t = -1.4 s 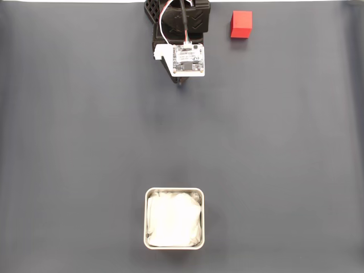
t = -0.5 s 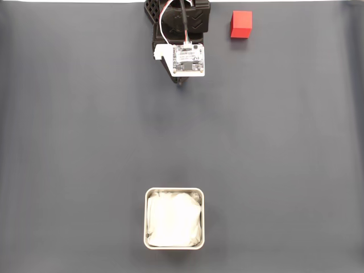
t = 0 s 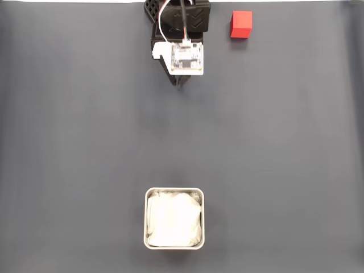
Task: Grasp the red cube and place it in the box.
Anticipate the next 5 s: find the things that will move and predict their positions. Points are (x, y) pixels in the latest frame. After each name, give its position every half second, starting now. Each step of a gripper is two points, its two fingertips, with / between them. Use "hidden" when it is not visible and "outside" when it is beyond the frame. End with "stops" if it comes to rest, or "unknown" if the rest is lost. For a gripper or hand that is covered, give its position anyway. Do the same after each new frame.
black robot gripper: (175, 85)/(180, 86) (175, 87)/(180, 88) (174, 89)/(180, 90) (177, 90)/(183, 91) (195, 89)/(202, 90) (225, 82)/(232, 81) (242, 68)/(249, 66) (259, 55)/(266, 51) (263, 37)/(268, 33) (266, 20)/(270, 15) (268, 6)/(271, 0)

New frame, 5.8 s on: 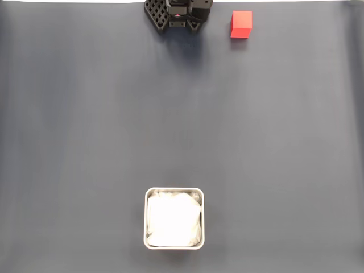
black robot gripper: outside outside (249, 9)/(249, 0) (248, 15)/(248, 0) (245, 24)/(244, 0) (243, 32)/(242, 0) (241, 37)/(241, 4) (240, 40)/(240, 7) (239, 40)/(239, 10) (239, 40)/(239, 15) (239, 40)/(240, 20)

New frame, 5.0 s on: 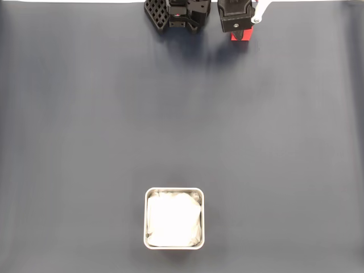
red cube: (242, 27) (243, 28) (259, 30) (272, 43) (277, 68) (264, 93) (251, 118) (237, 144) (215, 175) (186, 198) hidden
black robot gripper: (239, 40)/(240, 20) (241, 40)/(242, 20) (255, 43)/(258, 22) (266, 56)/(275, 36) (267, 78)/(282, 61) (251, 102)/(271, 86) (235, 126)/(260, 112) (221, 151)/(247, 140) (201, 179)/(227, 173) (171, 201)/(199, 199) (159, 213)/(187, 213)

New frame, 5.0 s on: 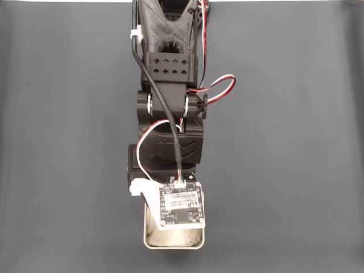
black robot gripper: (159, 213)/(187, 213) (158, 213)/(187, 213) (158, 214)/(186, 214) (158, 214)/(209, 215) (158, 214)/(218, 217) (158, 214)/(212, 217) (158, 213)/(182, 214) (165, 154)/(178, 155) (170, 107)/(176, 108) (173, 87)/(178, 88) (175, 84)/(180, 85)

